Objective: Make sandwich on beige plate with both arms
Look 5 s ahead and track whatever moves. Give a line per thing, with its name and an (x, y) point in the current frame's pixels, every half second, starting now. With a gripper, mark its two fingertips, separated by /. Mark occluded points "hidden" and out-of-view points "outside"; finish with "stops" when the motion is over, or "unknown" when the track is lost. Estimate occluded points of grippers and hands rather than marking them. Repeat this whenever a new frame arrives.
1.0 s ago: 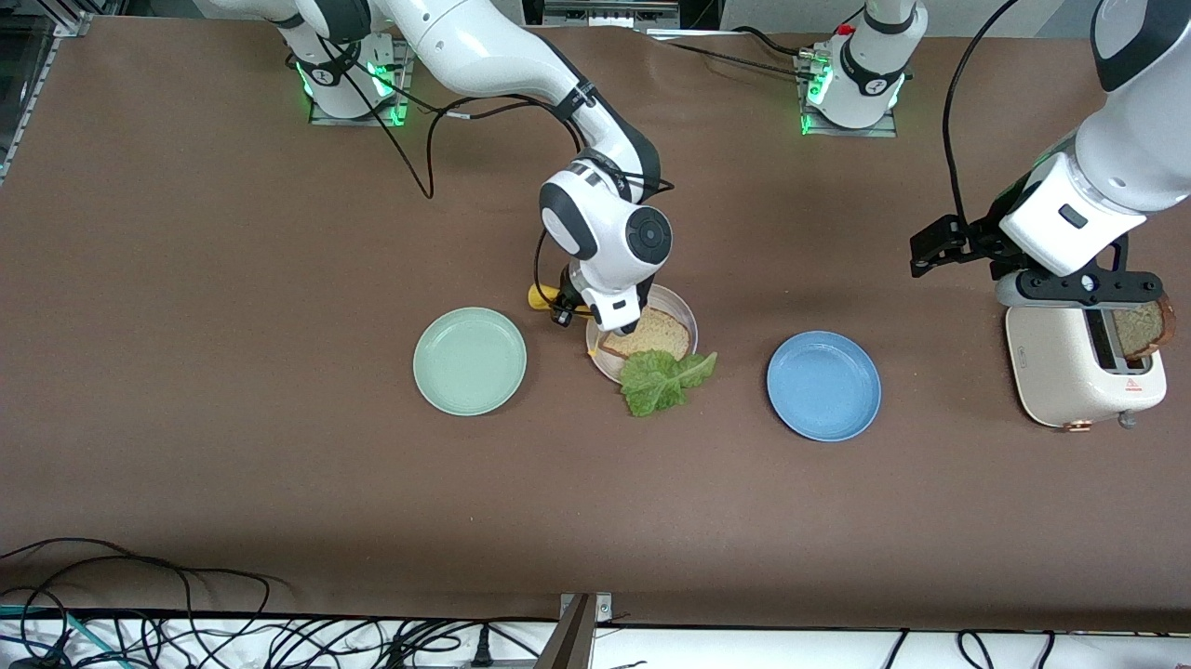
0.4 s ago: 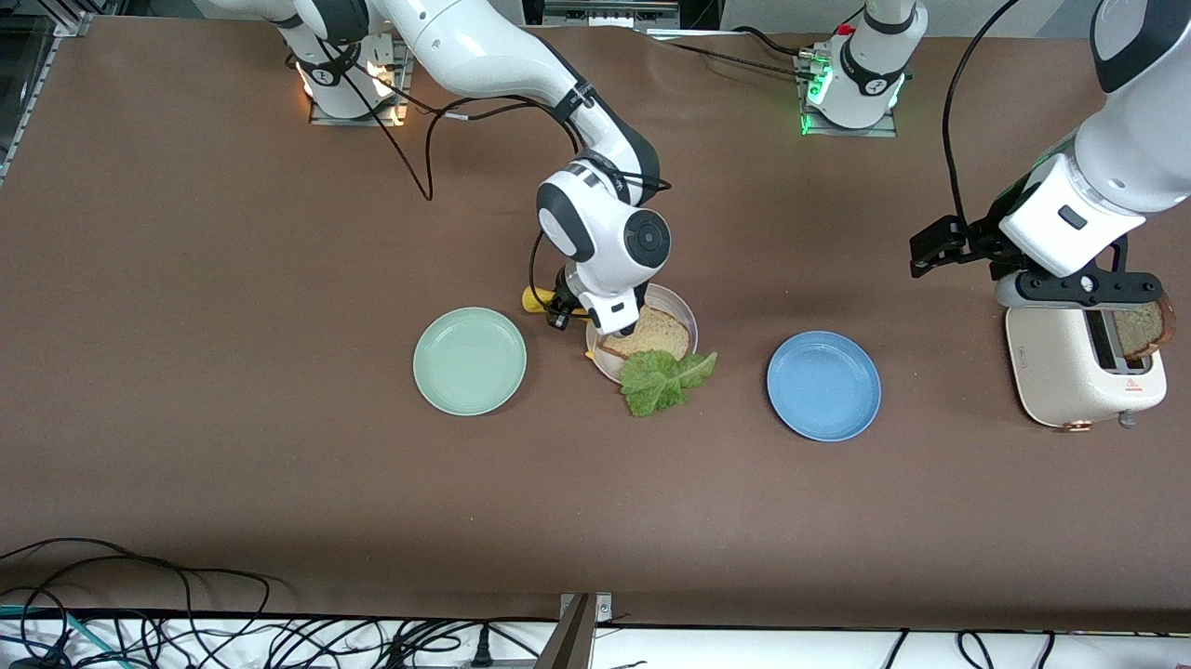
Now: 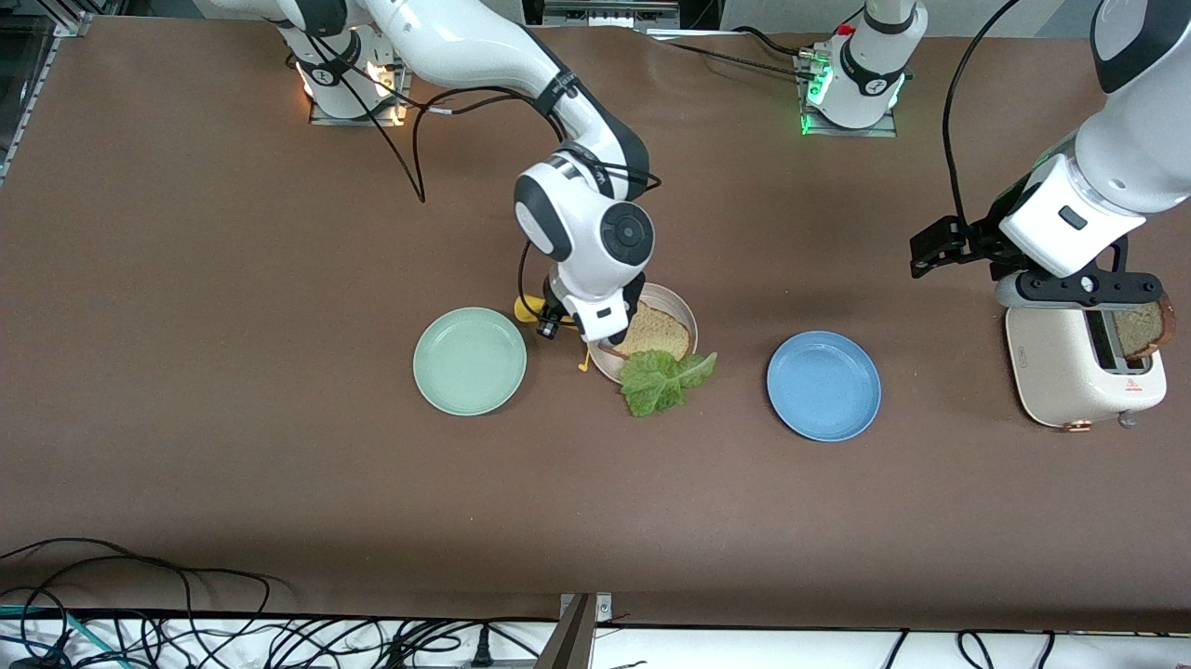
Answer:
yellow mustard bottle: (547, 318) (497, 329) (452, 334) (363, 329) (337, 331) (361, 340) stops
robot's left gripper: (916, 269)/(989, 271) (917, 275)/(990, 277) (923, 284)/(994, 285) (924, 291)/(993, 291) (1027, 293)/(1099, 280) (1103, 310)/(1172, 294) (1139, 330)/outside (1119, 320)/(1179, 317) (1133, 316)/(1159, 319) (1158, 315)/(1166, 316) (1189, 294)/outside
robot's right gripper: (541, 319)/(545, 309) (492, 333)/(498, 322) (423, 334)/(429, 323) (354, 339)/(358, 327) (341, 346)/(343, 335) (369, 353)/(371, 342) (367, 353)/(368, 345) (371, 356)/(373, 341) (360, 375)/(369, 329) (335, 375)/(349, 326) (315, 361)/(335, 312)

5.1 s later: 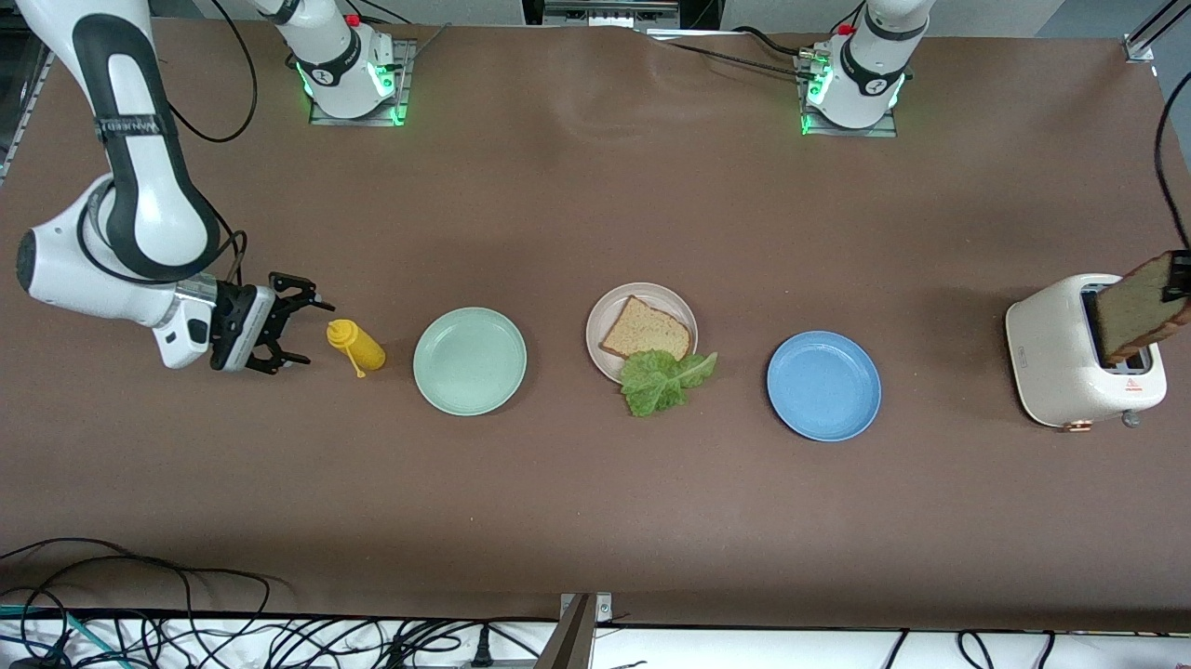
slice of toasted bread: (1141, 308) (995, 329) (814, 319) (701, 311) (669, 316) (652, 324) (657, 333) stops
robot's left gripper: (1167, 295)/(1174, 297) (1011, 313)/(1018, 316) (820, 311)/(825, 313) (710, 308)/(713, 311) (669, 307)/(671, 310) (667, 327)/(669, 330) (671, 332)/(683, 349) (694, 336)/(719, 376) (731, 353)/(765, 395) (776, 323)/(835, 348) (946, 294)/(1025, 299)
robot's right gripper: (307, 358)/(330, 310) (276, 351)/(307, 305) (242, 329)/(291, 298) (222, 266)/(282, 254) (184, 218)/(248, 223) (187, 204)/(252, 210) (184, 199)/(252, 203) (169, 212)/(237, 215) (148, 216)/(216, 219) (125, 214)/(193, 217) (129, 215)/(196, 217)

